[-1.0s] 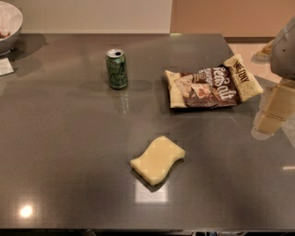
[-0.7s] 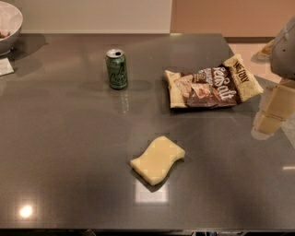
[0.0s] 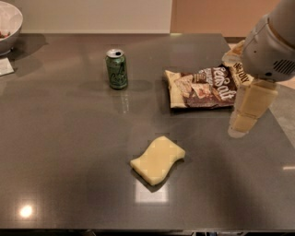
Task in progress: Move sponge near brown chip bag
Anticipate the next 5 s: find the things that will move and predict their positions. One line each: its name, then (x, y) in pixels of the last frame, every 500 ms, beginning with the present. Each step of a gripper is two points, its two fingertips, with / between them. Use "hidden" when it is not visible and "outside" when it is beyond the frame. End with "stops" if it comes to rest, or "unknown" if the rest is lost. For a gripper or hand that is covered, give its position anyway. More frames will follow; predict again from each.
yellow sponge: (158, 160) (158, 160) (158, 160) (158, 160) (158, 160) (158, 160) (161, 156) (169, 147) (182, 130) (195, 123) (206, 118)
robot gripper: (236, 134)/(224, 60) (213, 142)/(195, 69) (195, 153)/(169, 83) (187, 166)/(156, 99) (183, 174)/(152, 115) (177, 176)/(152, 132) (175, 166)/(158, 136) (180, 154)/(168, 129) (190, 136)/(183, 115) (201, 130)/(198, 110) (210, 126)/(209, 106)

